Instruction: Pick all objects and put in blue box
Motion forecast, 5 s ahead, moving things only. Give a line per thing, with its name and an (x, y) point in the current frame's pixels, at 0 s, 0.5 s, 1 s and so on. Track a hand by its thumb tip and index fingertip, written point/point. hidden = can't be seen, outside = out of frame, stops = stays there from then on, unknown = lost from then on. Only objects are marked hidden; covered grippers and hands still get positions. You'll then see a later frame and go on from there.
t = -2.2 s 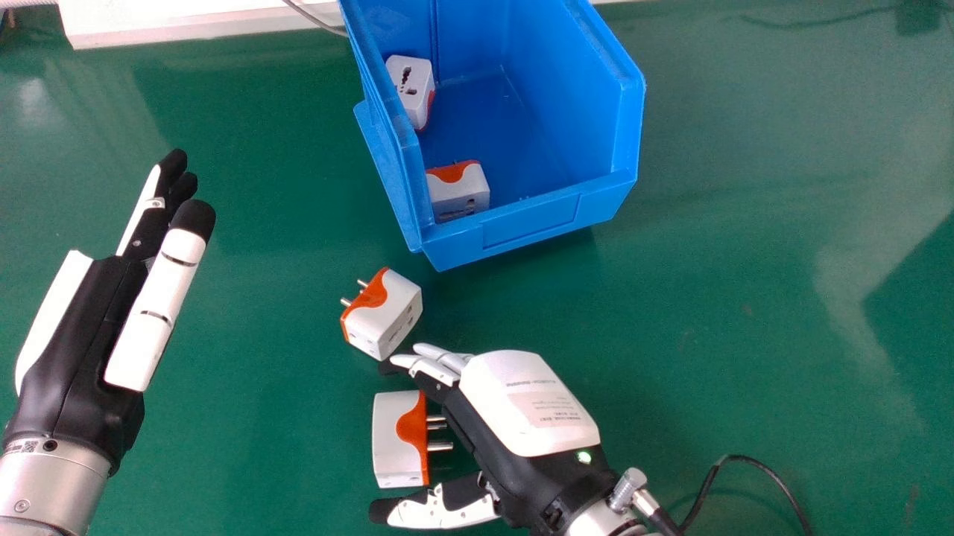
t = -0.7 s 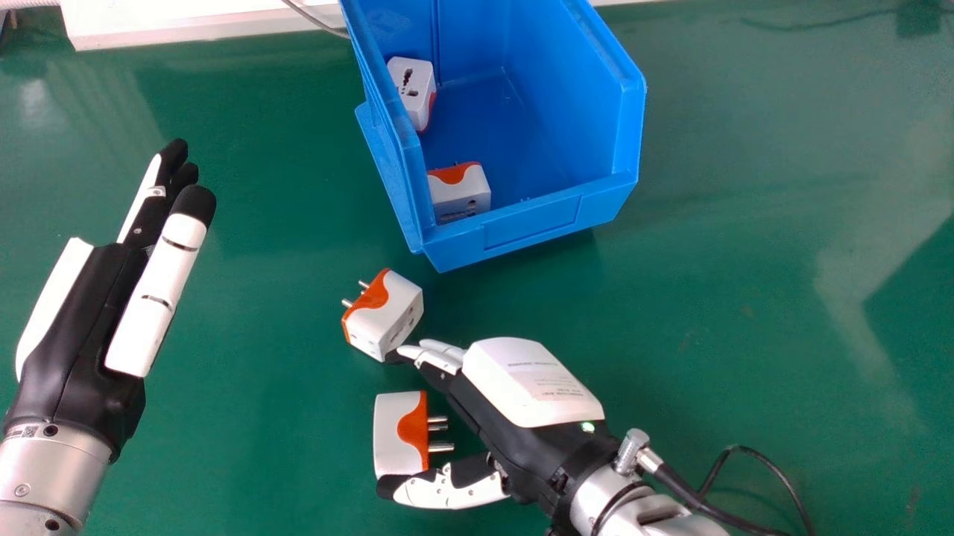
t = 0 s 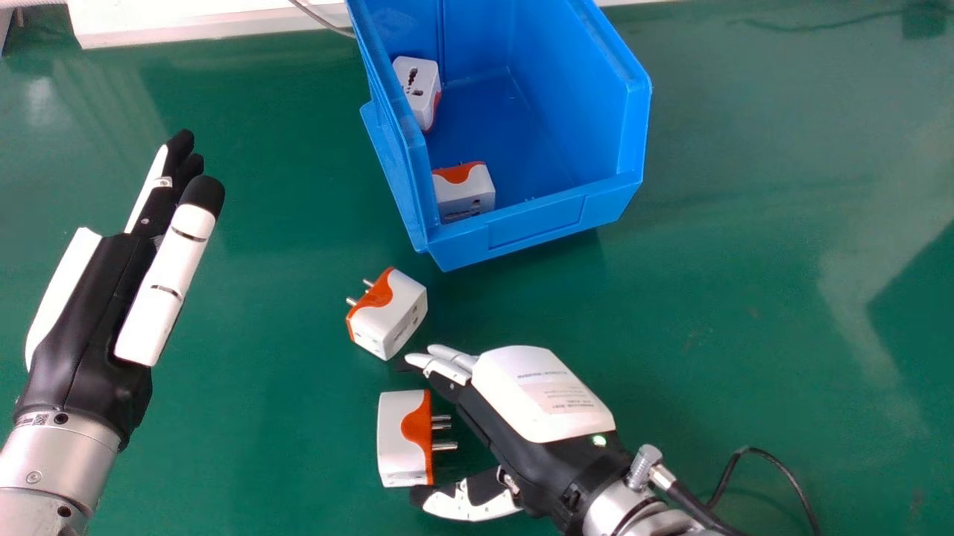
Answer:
white and orange plug adapter: (408, 438) (409, 437) (411, 436) (413, 436) (413, 433) (413, 429) (424, 432) (431, 433) (449, 436) (493, 438) (525, 386)
left robot hand: (206, 188)/(183, 138) (221, 191)/(193, 141) (238, 192)/(206, 141) (253, 191)/(218, 140) (256, 188)/(219, 138) (258, 183)/(219, 136) (258, 183)/(219, 135) (257, 181)/(218, 132) (255, 179)/(218, 130) stops
right robot hand: (419, 494)/(405, 363) (425, 497)/(403, 367) (431, 496)/(404, 373) (435, 494)/(407, 378) (437, 484)/(417, 378) (443, 475)/(425, 374) (454, 478)/(434, 375) (461, 483)/(442, 380) (473, 490)/(462, 383) (513, 496)/(516, 386) (540, 447)/(550, 338)

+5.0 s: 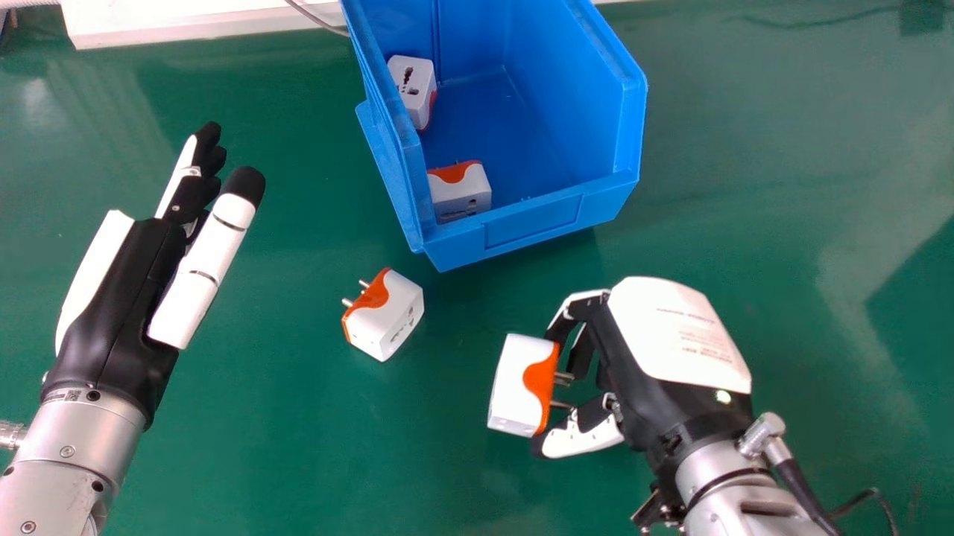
white and orange plug adapter: (525, 386) (523, 302) (495, 231) (459, 162) (439, 121) (441, 121) (443, 121) (443, 121) (442, 123) stops
left robot hand: (247, 179)/(212, 131) (246, 181)/(210, 132) (242, 190)/(209, 140) (237, 201)/(208, 150) (235, 206)/(207, 155) (236, 203)/(208, 152) (237, 202)/(209, 150) (236, 206)/(209, 155) (231, 214)/(204, 162) (225, 223)/(198, 170) (219, 234)/(191, 177)
right robot hand: (540, 447)/(550, 338) (537, 365)/(554, 255) (528, 266)/(543, 166) (517, 163)/(528, 75) (508, 94)/(518, 17) (505, 76)/(516, 8) (502, 64)/(515, 1) (502, 76)/(517, 4) (474, 150)/(514, 28) (438, 238)/(510, 58) (402, 389)/(414, 167)

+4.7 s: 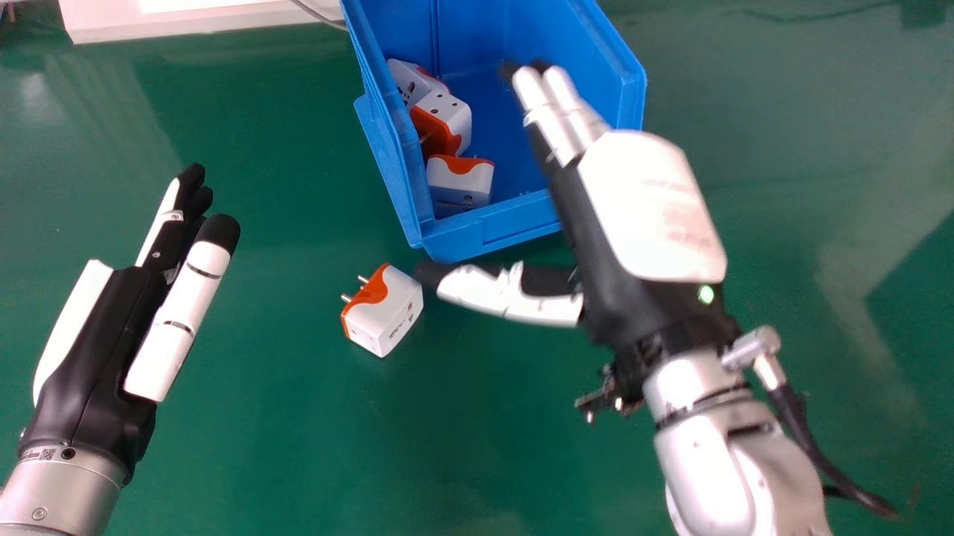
left robot hand: (222, 226)/(195, 173) (217, 234)/(188, 177) (214, 230)/(185, 172) (217, 222)/(187, 164) (219, 216)/(189, 161) (227, 213)/(197, 156) (230, 214)/(200, 157) (234, 214)/(204, 158) (241, 213)/(211, 158) stops
right robot hand: (423, 274)/(508, 70) (406, 427)/(386, 208) (416, 483)/(324, 280) (416, 458)/(288, 297) (402, 424)/(276, 308) (413, 412)/(282, 311) (410, 383)/(278, 271) (405, 363)/(272, 241) (393, 382)/(266, 255) (403, 384)/(279, 263) (413, 387)/(291, 271)

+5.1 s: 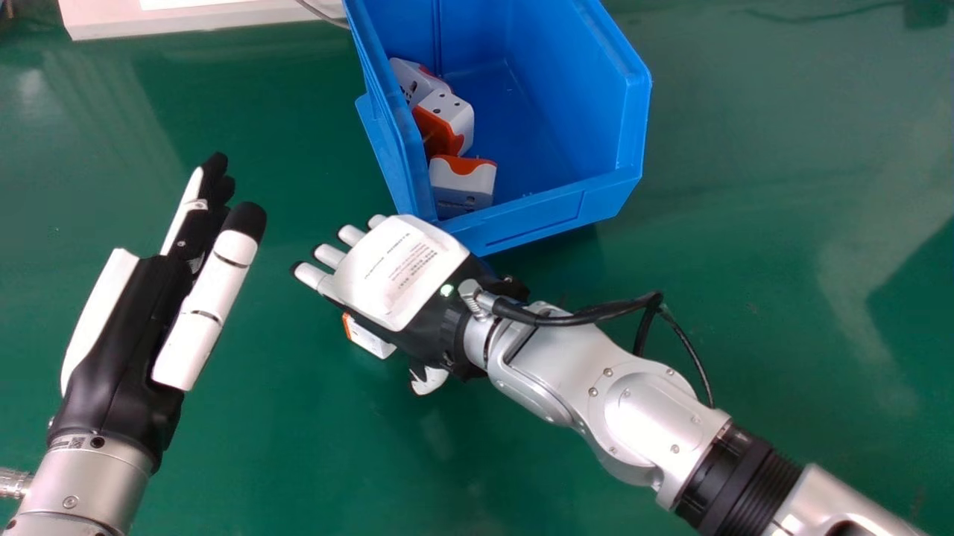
white and orange plug adapter: (383, 310) (383, 310) hidden hidden hidden (383, 310) (383, 310) (383, 310) (383, 310) (383, 310) (403, 328)
left robot hand: (250, 214)/(219, 161) (258, 213)/(226, 160) (266, 216)/(233, 163) (278, 219)/(241, 164) (288, 221)/(248, 166) (288, 233)/(249, 177) (283, 239)/(247, 181) (282, 240)/(245, 181) (283, 241)/(245, 179) (286, 240)/(247, 177) (292, 241)/(253, 180)
right robot hand: (417, 387)/(295, 268) (422, 398)/(300, 286) (422, 398)/(296, 302) (421, 395)/(294, 300) (419, 393)/(288, 300) (419, 392)/(289, 300) (419, 390)/(295, 290) (418, 390)/(295, 290) (418, 390)/(293, 293) (417, 392)/(292, 299) (417, 393)/(339, 331)

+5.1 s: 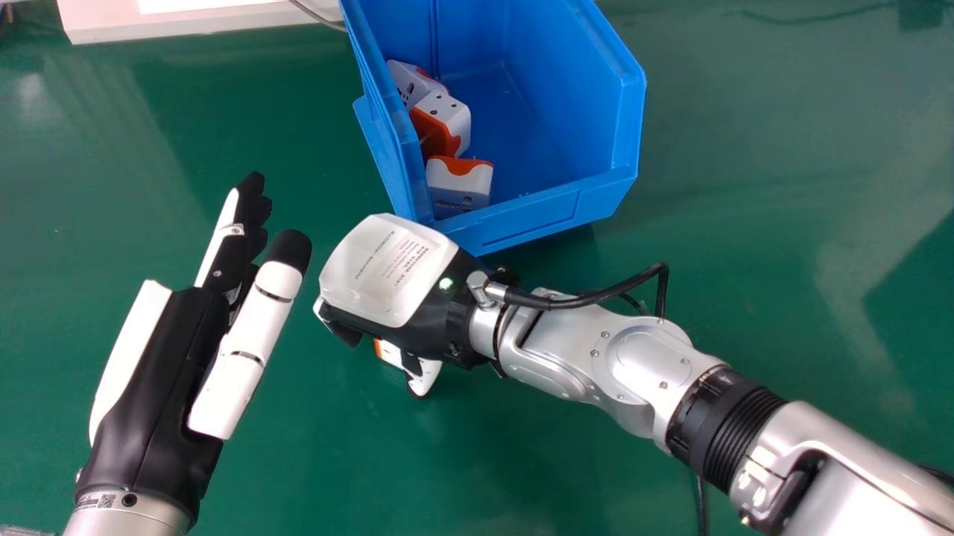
white and orange plug adapter: (408, 333) (429, 338) (448, 341) (471, 343) (502, 344) stops
left robot hand: (294, 241)/(255, 180) (295, 239)/(254, 178) (294, 236)/(254, 176) (293, 231)/(253, 173) (290, 223)/(251, 167) (274, 214)/(234, 162) (265, 210)/(226, 161) (256, 209)/(220, 158) stops
right robot hand: (417, 393)/(352, 339) (417, 393)/(359, 344) (417, 394)/(362, 346) (415, 393)/(362, 344) (404, 389)/(354, 331) (415, 395)/(367, 301) (446, 387)/(418, 230) (453, 415)/(484, 224) (471, 431)/(512, 254) (490, 430)/(515, 272) (502, 421)/(511, 276)

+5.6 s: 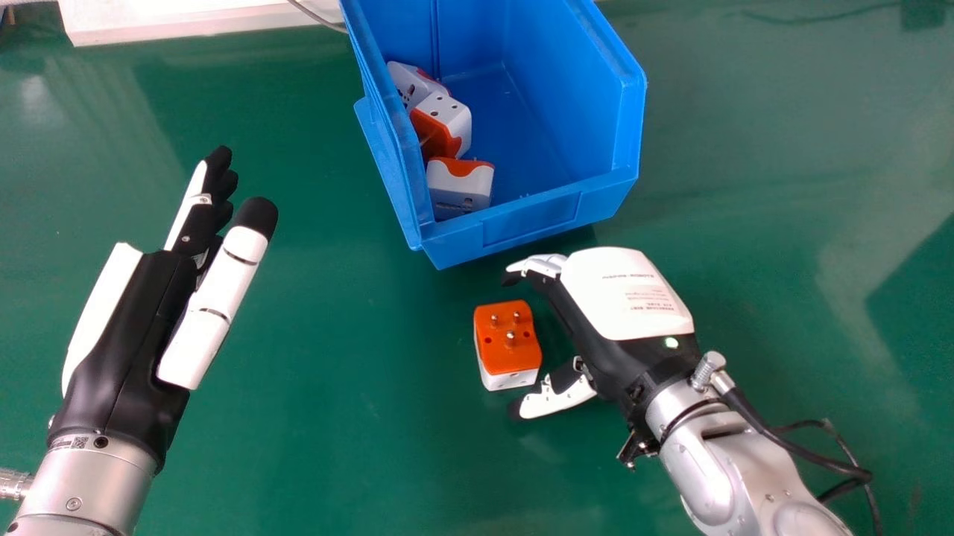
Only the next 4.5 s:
white and orange plug adapter: (507, 344) (507, 344) (504, 344) (504, 344) (502, 344) (498, 347) (500, 347) (508, 361) (517, 376) (526, 378)
left robot hand: (261, 208)/(224, 153) (263, 207)/(225, 153) (268, 205)/(230, 152) (270, 203)/(230, 149) (270, 199)/(231, 146) (270, 195)/(231, 140) stops
right robot hand: (516, 411)/(507, 280) (517, 405)/(502, 276) (514, 402)/(493, 278) (516, 404)/(487, 284) (516, 405)/(484, 289) (515, 404)/(485, 301) (518, 403)/(489, 301) (520, 417)/(502, 313) (522, 436)/(515, 325) (528, 448)/(529, 323)

